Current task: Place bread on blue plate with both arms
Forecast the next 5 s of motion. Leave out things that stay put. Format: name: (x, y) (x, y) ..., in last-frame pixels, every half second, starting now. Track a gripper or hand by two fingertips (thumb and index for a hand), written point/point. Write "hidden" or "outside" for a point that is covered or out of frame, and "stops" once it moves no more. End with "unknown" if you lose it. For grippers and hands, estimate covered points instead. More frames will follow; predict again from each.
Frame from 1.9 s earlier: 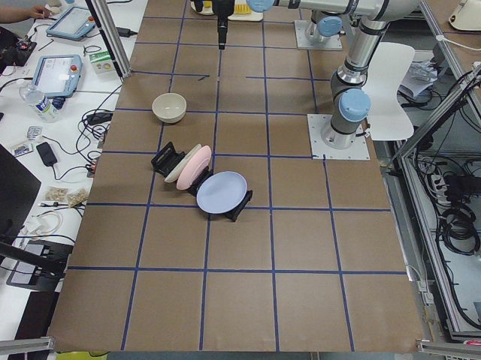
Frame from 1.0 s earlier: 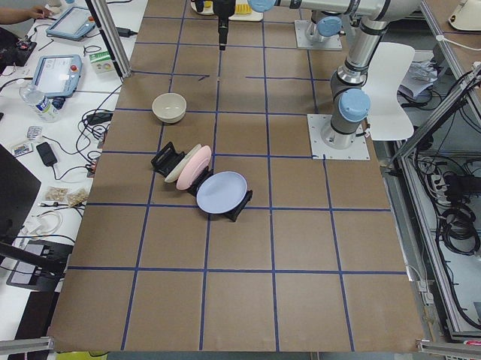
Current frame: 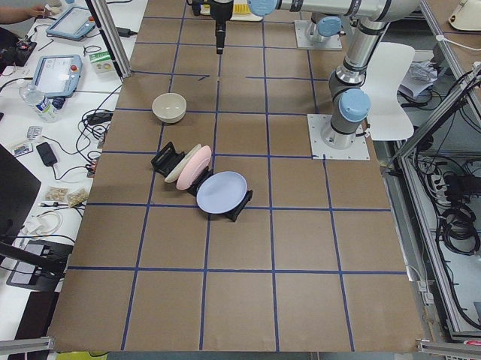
blue plate: (222, 192) (222, 192) (222, 192) (222, 192) (222, 192) (222, 191) (224, 189) (228, 188) (236, 164) (239, 119) (224, 83)
robot's left gripper: (220, 54)/(220, 38) (217, 78)/(214, 63) (233, 134)/(220, 117) (241, 182)/(225, 166) (236, 205)/(221, 189) (236, 208)/(227, 197) (233, 204)/(233, 204) (238, 206)/(238, 206) (254, 179)/(254, 179) (249, 128)/(249, 128) (219, 78)/(219, 78)
robot's right gripper: outside outside outside (235, 1)/outside (237, 7)/outside (237, 10)/(236, 1) (238, 11)/(237, 2) (238, 12)/(237, 4) (239, 15)/(239, 8) (239, 12)/(239, 10) outside

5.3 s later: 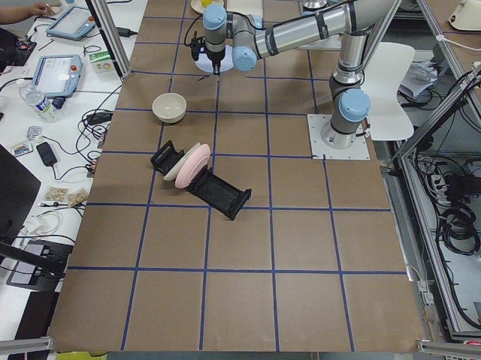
blue plate: (215, 58) (219, 65) (219, 68) stops
yellow ridged bread: hidden hidden hidden (224, 10) (221, 37) (221, 60) (221, 65) (222, 69) stops
human hand: (49, 15)/(55, 12) (43, 17)/(49, 15) (24, 30)/(31, 30) (12, 40)/(19, 41) (15, 41)/(22, 42) stops
robot's left gripper: (217, 74)/(217, 74) (219, 78)/(219, 78) (216, 85)/(217, 78) (211, 64)/(214, 48) (228, 50)/(230, 35) (230, 49)/(231, 34) (224, 49)/(226, 34) stops
robot's right gripper: outside outside outside (224, 13)/(224, 12) (218, 40)/(218, 38) (220, 66)/(221, 64) (218, 68)/(221, 60) (212, 39)/(214, 31) outside outside outside

